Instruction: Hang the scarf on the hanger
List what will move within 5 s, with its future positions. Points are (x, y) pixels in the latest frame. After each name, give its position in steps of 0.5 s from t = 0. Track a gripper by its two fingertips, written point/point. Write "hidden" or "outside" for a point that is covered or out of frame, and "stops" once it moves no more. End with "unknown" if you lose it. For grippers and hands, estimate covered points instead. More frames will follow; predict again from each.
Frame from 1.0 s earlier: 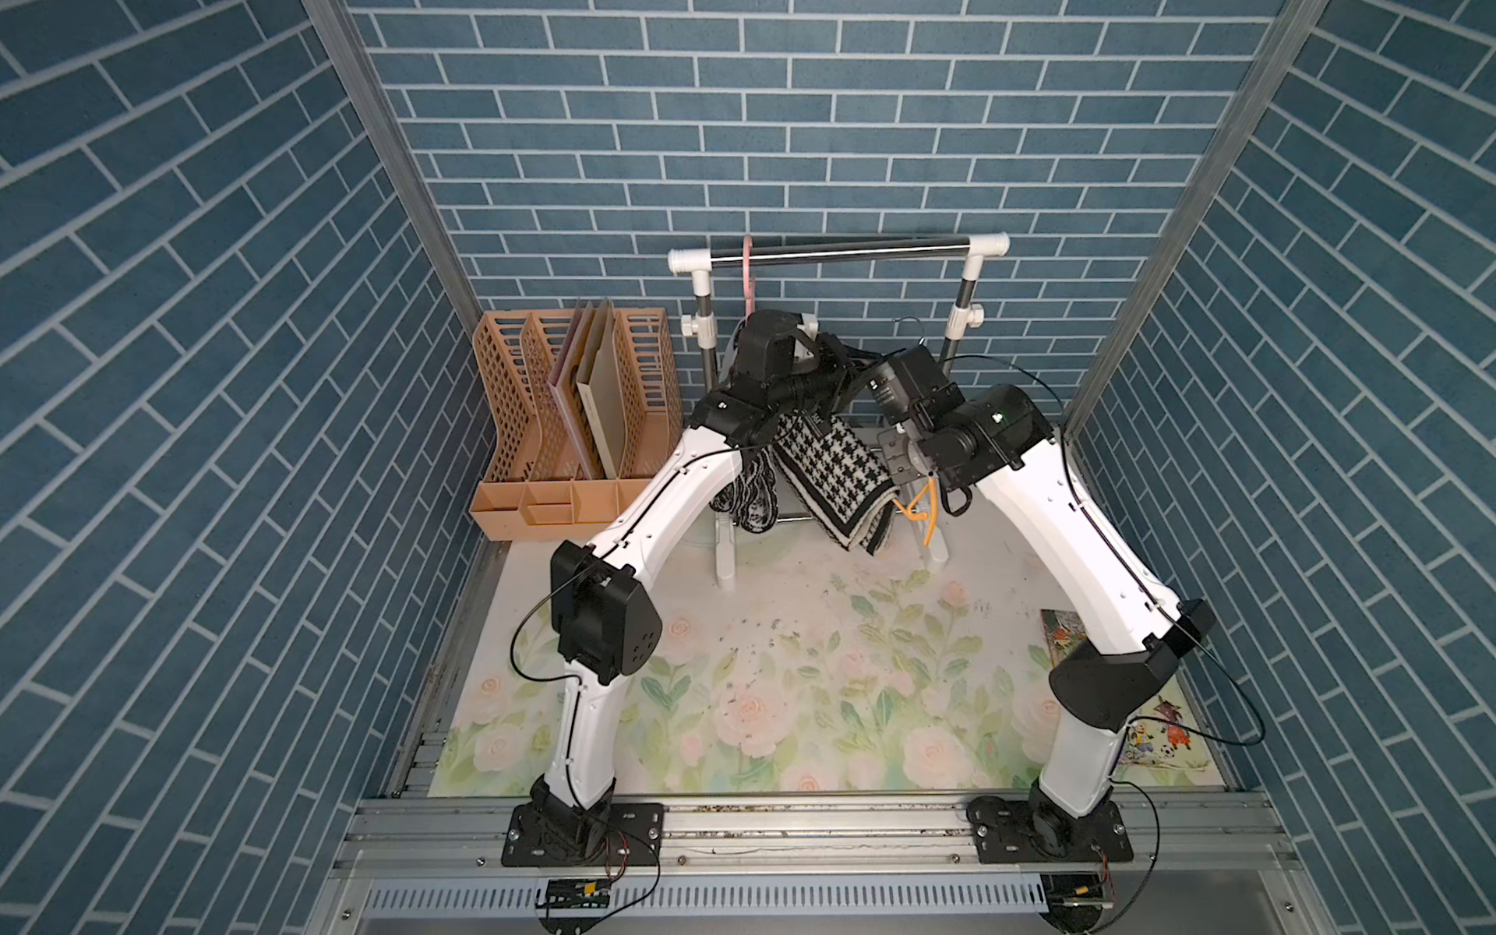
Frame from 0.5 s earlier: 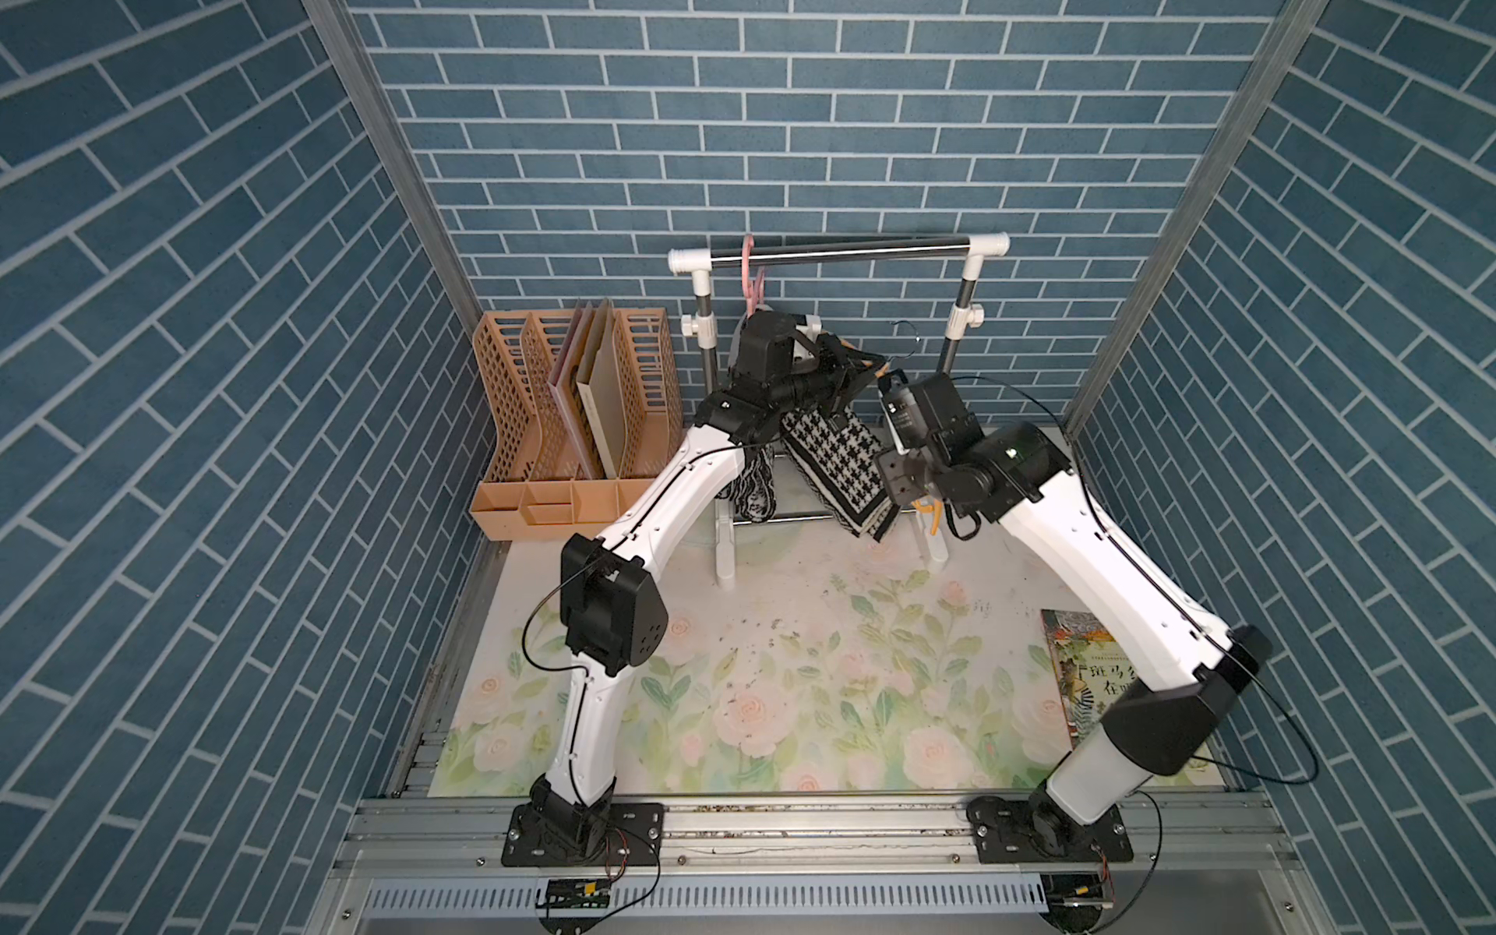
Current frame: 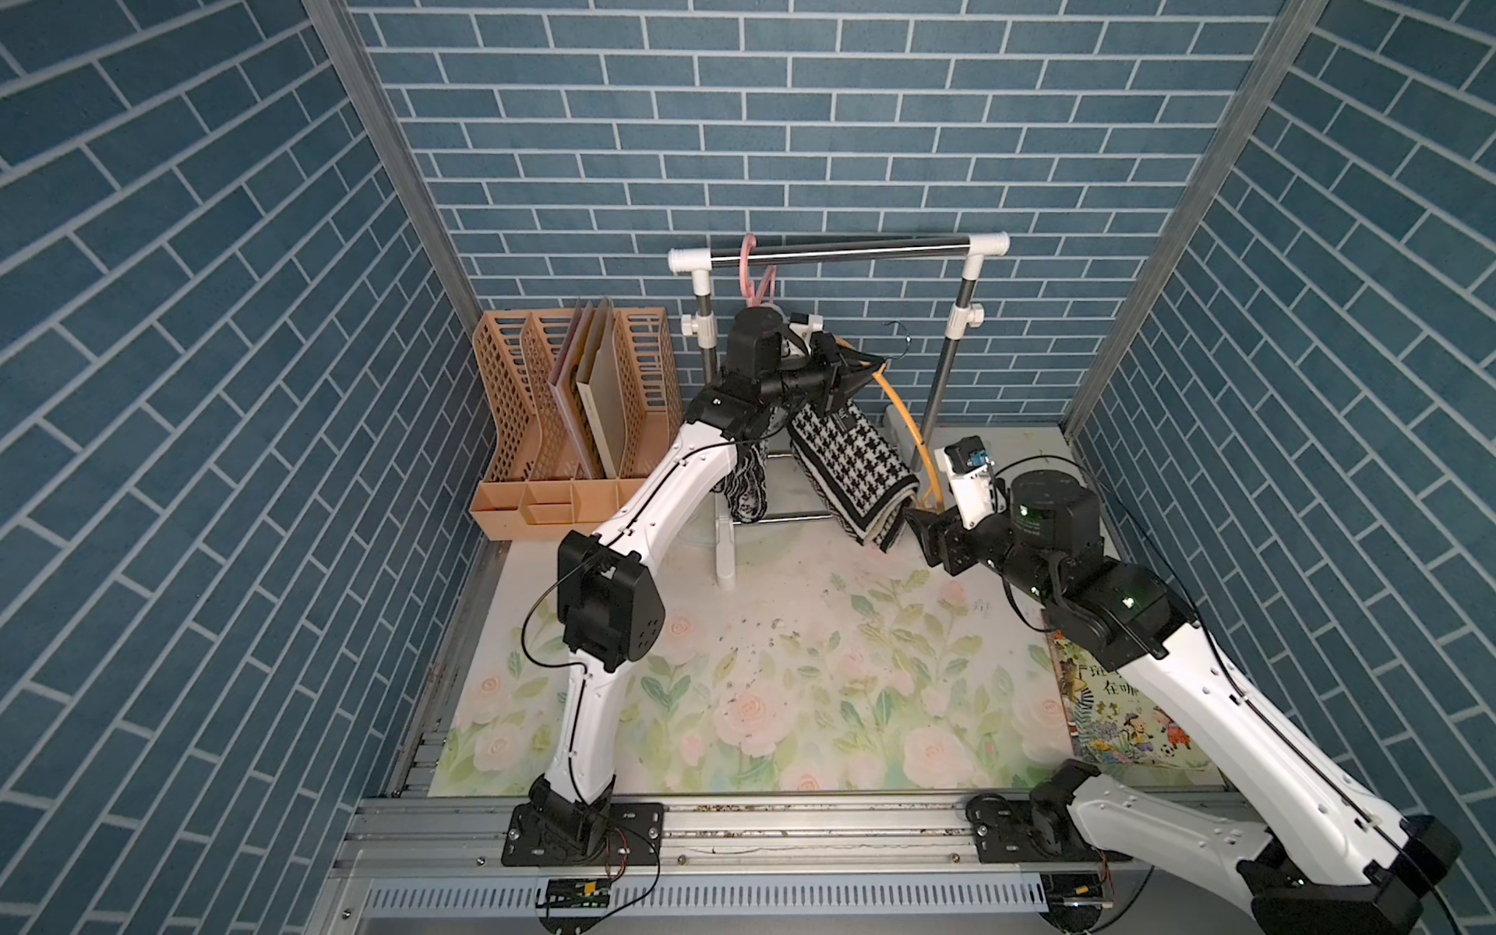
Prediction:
orange hanger: (884, 418) (881, 416) (879, 412) (877, 407) (883, 408) (891, 417) (900, 411) (909, 374) (905, 355) stops
black-and-white houndstooth scarf: (853, 470) (858, 470) (860, 468) (857, 471) (872, 482) (884, 489) (872, 471) (874, 416) (879, 395) (881, 400) (886, 386)
robot's left gripper: (879, 363)/(881, 358) (883, 363)/(885, 357) (881, 363)/(882, 357) (879, 372)/(890, 326) (865, 379)/(875, 332) (853, 408)/(864, 366) (847, 409)/(859, 374) (834, 433)/(842, 406) (823, 465)/(836, 445) (817, 488)/(835, 469) (792, 498)/(819, 486)
robot's right gripper: (907, 510)/(952, 486) (914, 490)/(940, 475) (913, 477)/(922, 471) (911, 471)/(921, 466) (921, 429)/(931, 426) (916, 423)/(926, 420) (935, 428)/(945, 425) (958, 401)/(968, 399) (938, 370)/(949, 370) (935, 376)/(945, 375) (919, 413)/(979, 403)

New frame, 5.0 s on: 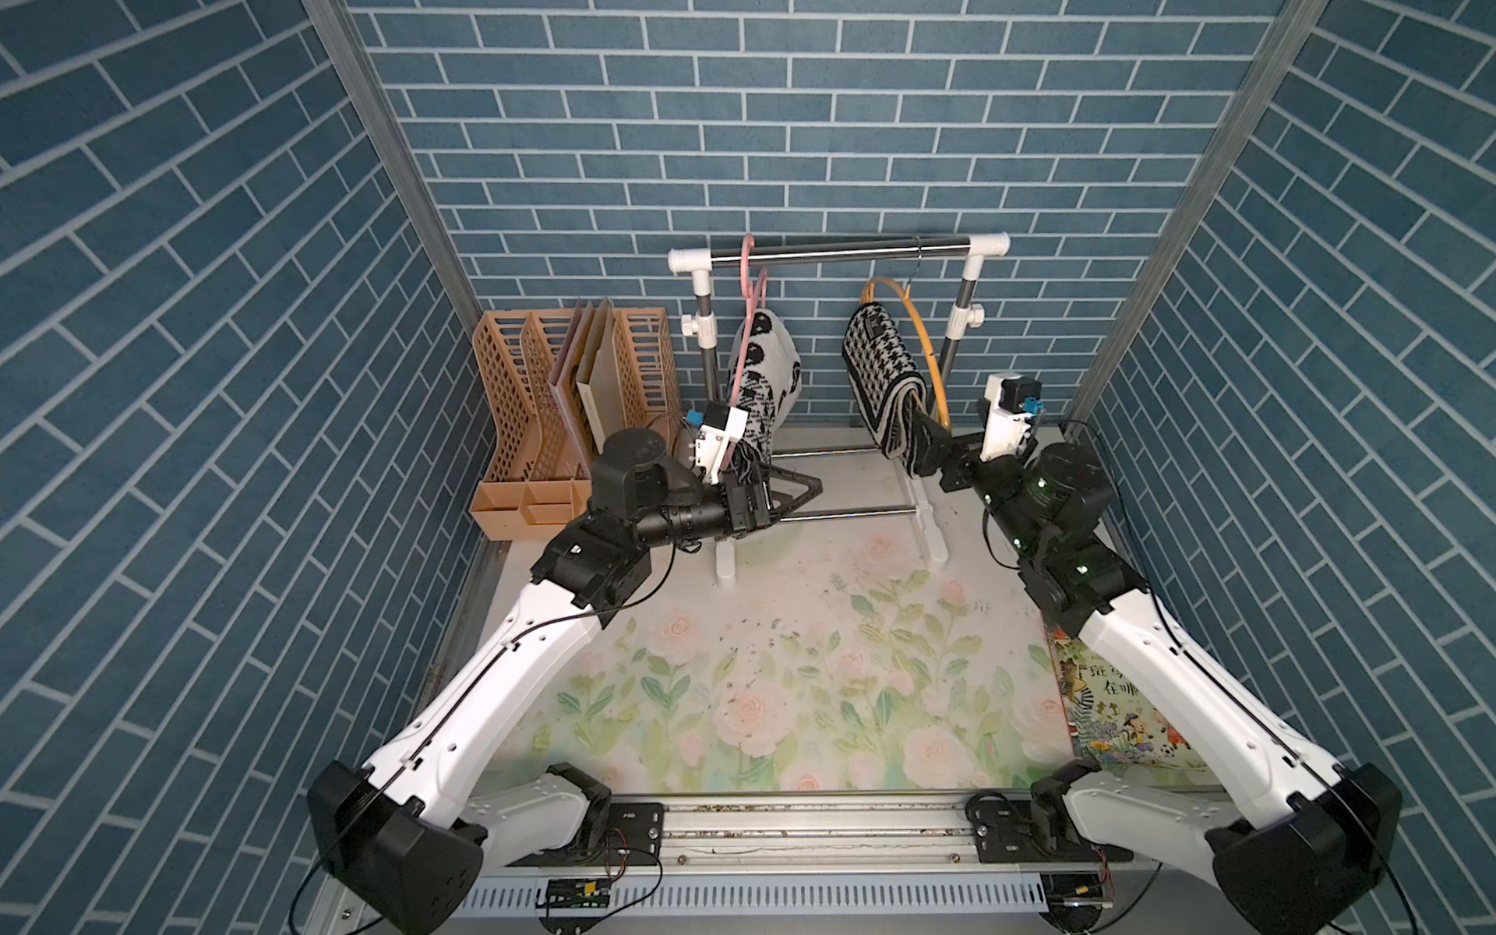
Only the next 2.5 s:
robot's left gripper: (792, 498)/(819, 486) (658, 557)/(710, 543) (596, 572)/(658, 563) (570, 549)/(629, 539) stops
robot's right gripper: (919, 413)/(979, 403) (953, 524)/(1017, 515) (972, 573)/(1035, 578) (1013, 556)/(1075, 571) (998, 549)/(1060, 557) (997, 549)/(1059, 557)

